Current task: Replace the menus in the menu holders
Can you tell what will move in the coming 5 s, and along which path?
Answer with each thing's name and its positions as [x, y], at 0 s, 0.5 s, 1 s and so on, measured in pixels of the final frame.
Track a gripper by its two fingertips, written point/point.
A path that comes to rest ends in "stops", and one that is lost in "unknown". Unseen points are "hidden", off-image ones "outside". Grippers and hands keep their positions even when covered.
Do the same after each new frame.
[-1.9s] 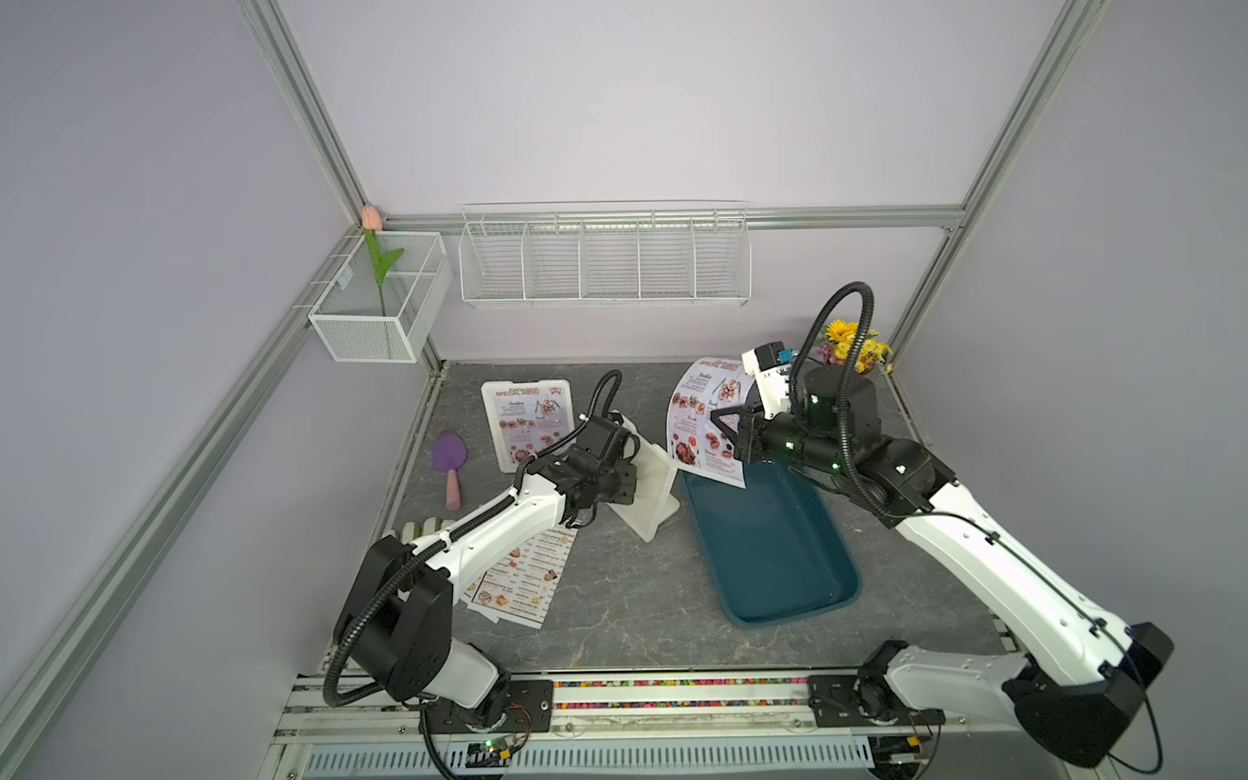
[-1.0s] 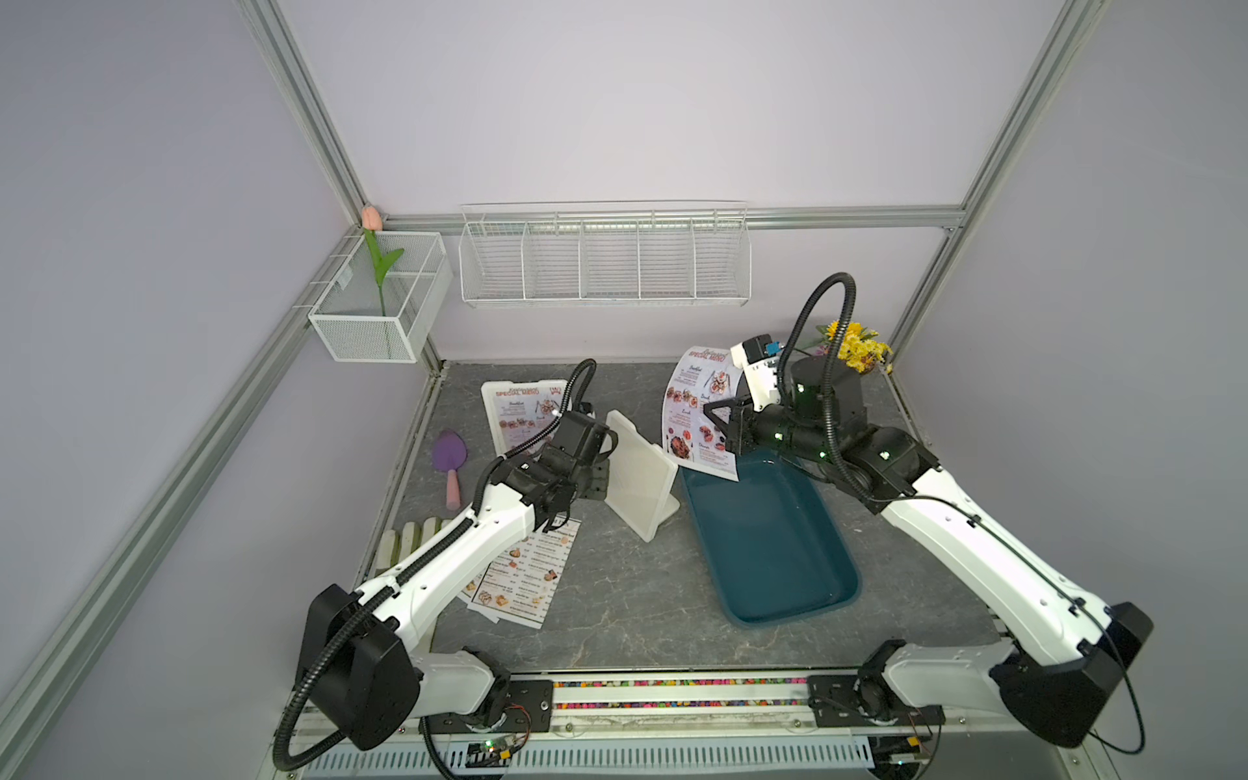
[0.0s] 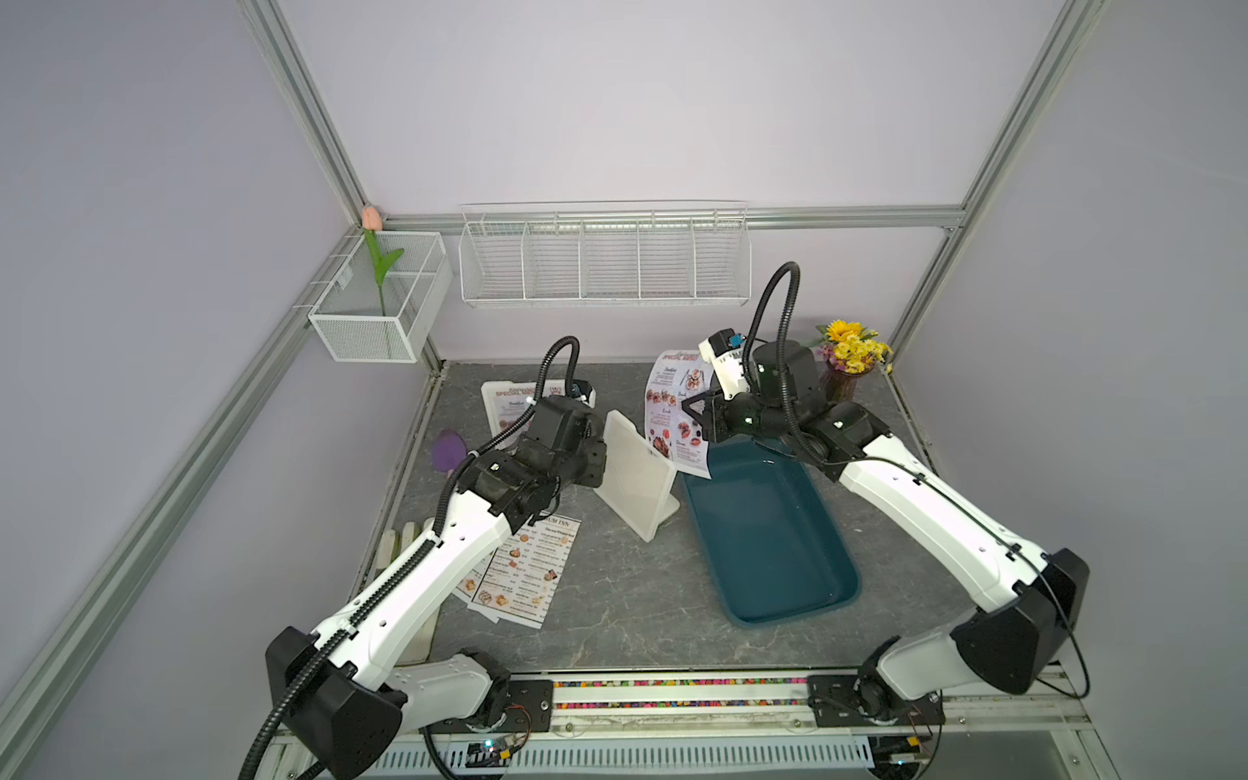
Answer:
pink printed menu sheet: [679, 409] [667, 401] [655, 396] [646, 398] [643, 408] [642, 414] [642, 411] [643, 411] [648, 405] [647, 413] [646, 421]
right gripper: [681, 402]/[684, 408] [669, 394]/[673, 399] [658, 392]/[662, 398] [651, 394]/[655, 400] [650, 400]/[653, 406] [650, 404]/[654, 410] [645, 415]/[649, 421] [661, 404]/[665, 409] [669, 407]/[673, 413] [667, 422]/[671, 428] [666, 429]/[670, 435]

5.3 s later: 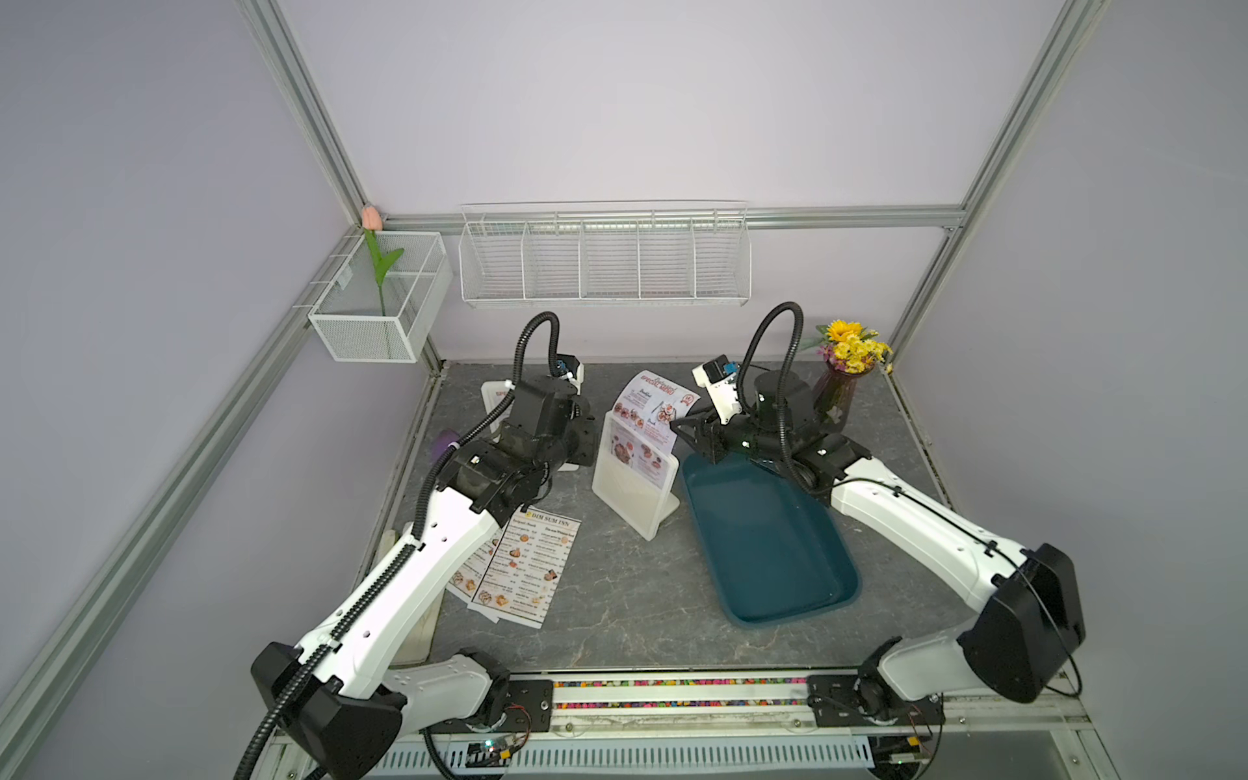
pink printed menu sheet: [647, 423] [643, 419] [642, 425] [642, 429] [643, 429] [642, 428] [643, 433] [641, 439] [640, 443] stops

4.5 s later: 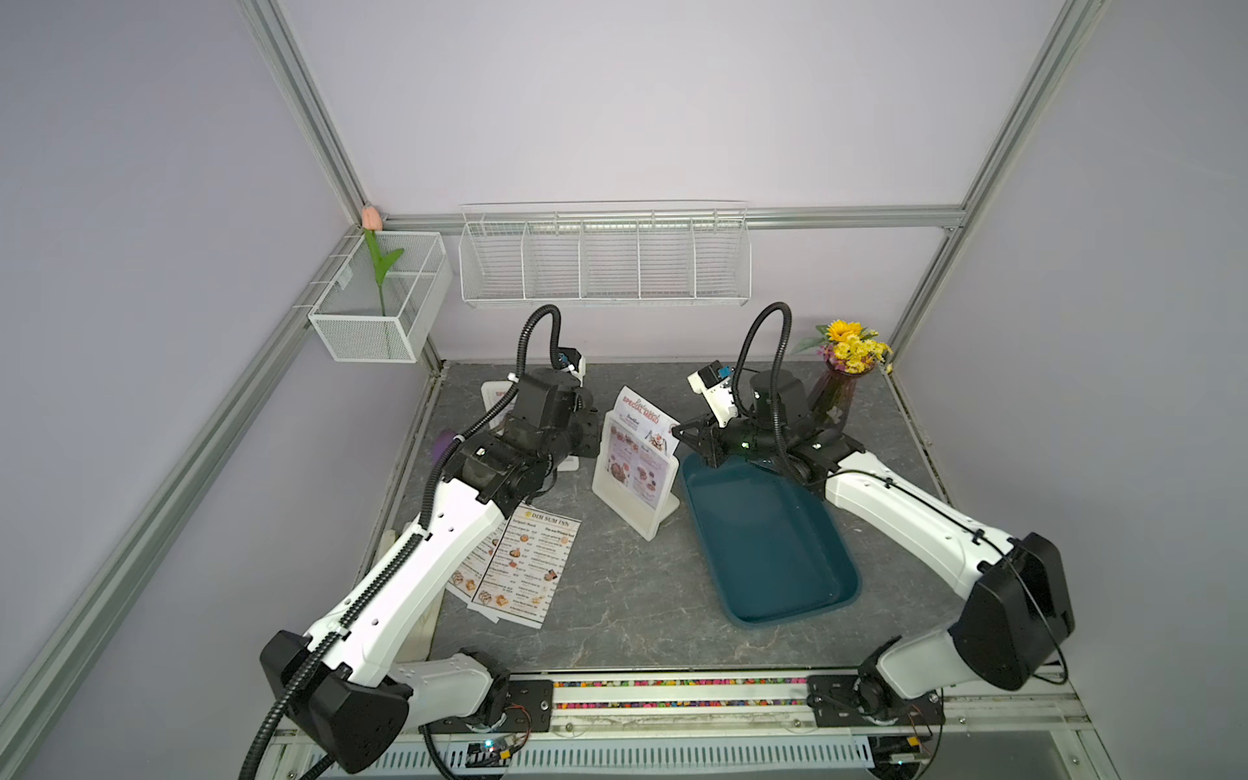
pink printed menu sheet: [640, 445] [638, 450] [638, 452] [638, 452] [636, 460] stops
right gripper: [671, 429]/[675, 435] [667, 439]/[670, 445] [666, 441]/[670, 447] [667, 437]/[671, 443] [664, 445]/[668, 450] [665, 443]/[672, 452] [667, 439]/[675, 450] [665, 445]/[671, 452] [661, 447]/[667, 454] [650, 429]/[656, 437] [643, 420]/[649, 428]

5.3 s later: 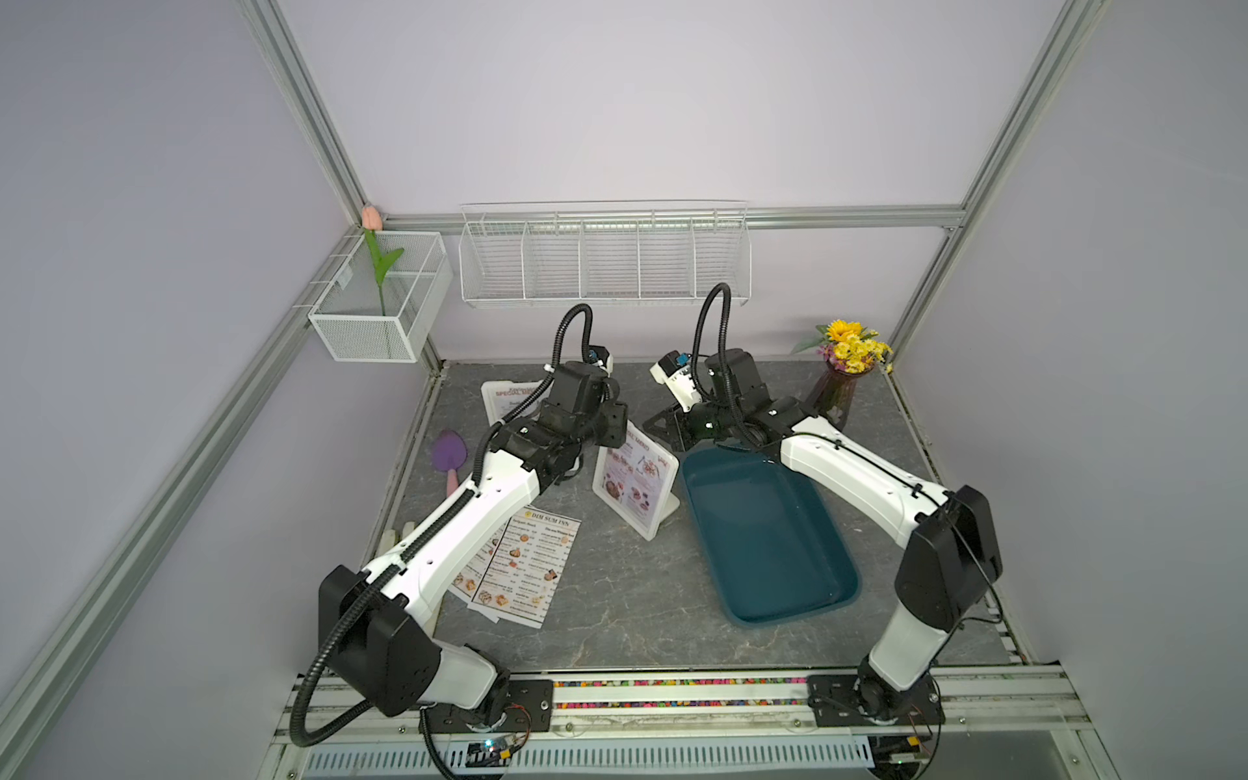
left gripper: [616, 429]/[622, 443] [620, 429]/[626, 442] [621, 429]/[627, 440] [626, 429]/[632, 441] [638, 442]/[641, 455] [649, 455]/[645, 471] [639, 452]/[635, 467] [620, 433]/[618, 447] [617, 426]/[615, 440] stops
right gripper: [642, 421]/[647, 429] [648, 422]/[653, 430] [654, 427]/[659, 434] [661, 439]/[667, 447] [674, 432]/[680, 440] [700, 427]/[704, 435] [702, 427]/[705, 435] [695, 434]/[702, 444] [672, 455]/[694, 477] [659, 468]/[681, 491] [662, 453]/[681, 472]

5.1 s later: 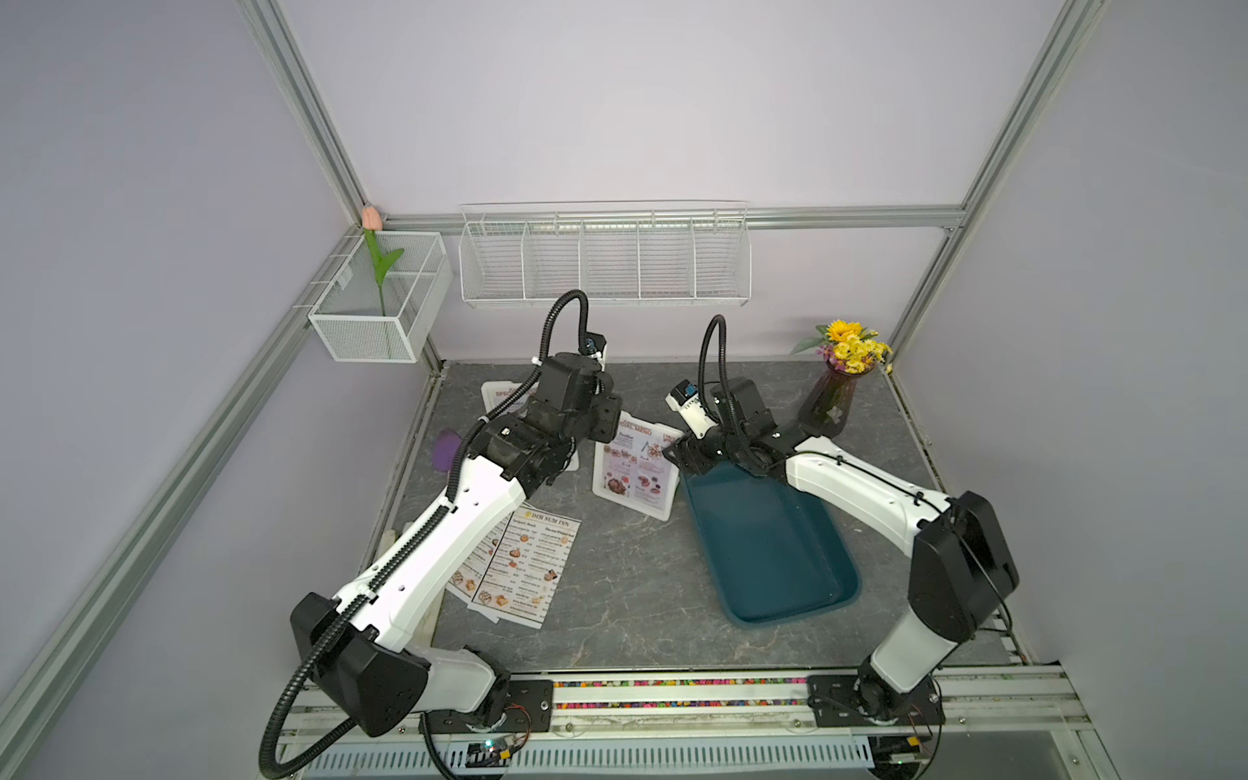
pink printed menu sheet: [638, 462] [640, 458] [642, 456] [640, 453] [638, 449] [636, 444] [634, 437] stops
white-framed clear menu holder: [638, 464] [640, 460] [642, 458] [640, 455] [638, 451] [636, 446] [634, 439] stops
left gripper: [612, 423]/[610, 439] [614, 447]/[612, 462] [614, 476]/[612, 491] [618, 472]/[621, 486] [615, 468]/[620, 482] [611, 463]/[618, 476] [608, 456]/[616, 468] [608, 450]/[614, 462] [590, 448]/[596, 461] [532, 463]/[540, 476] [517, 468]/[528, 485]
right gripper: [663, 450]/[681, 468] [661, 437]/[677, 454] [677, 452]/[692, 472] [671, 449]/[687, 468] [667, 447]/[683, 467] [664, 445]/[679, 465] [662, 442]/[677, 461] [668, 442]/[682, 463] [702, 450]/[715, 471] [800, 467]/[803, 488] [836, 477]/[835, 501]

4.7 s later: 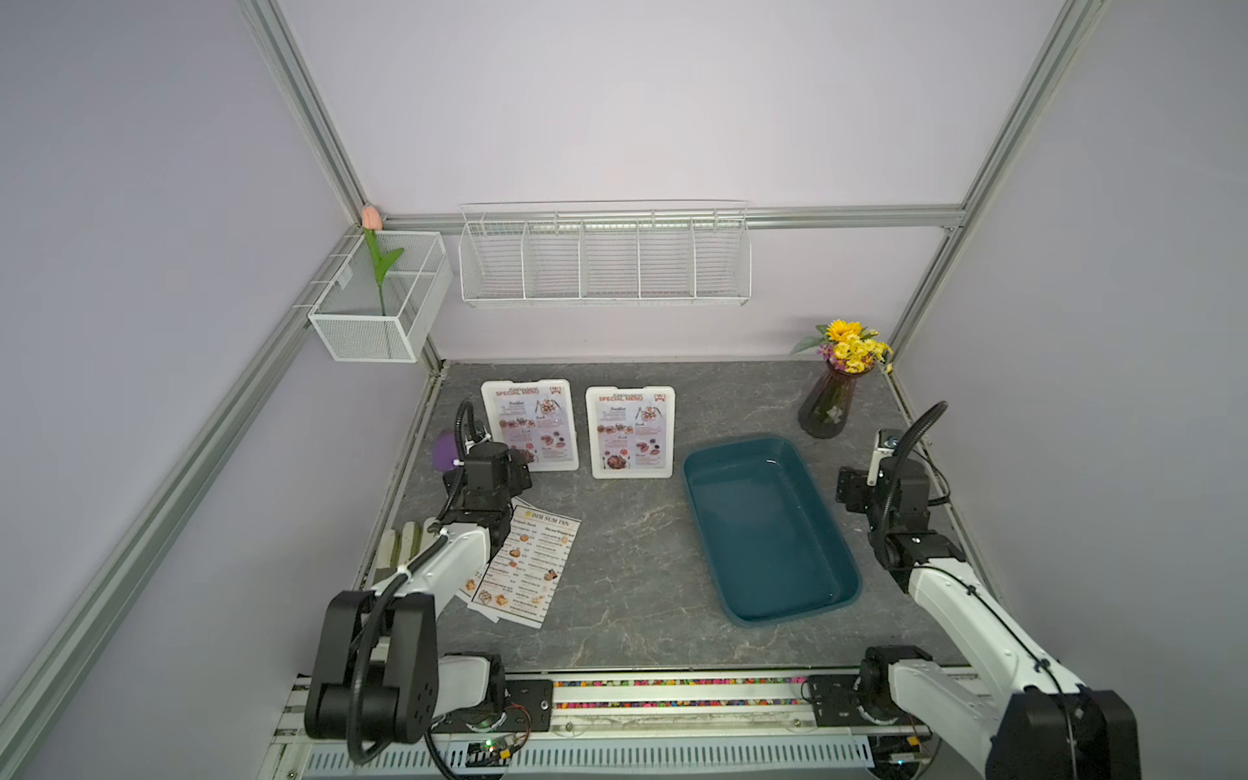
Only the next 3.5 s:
right gripper: [840, 474]/[840, 497] [831, 478]/[830, 502] [815, 464]/[817, 489] stops

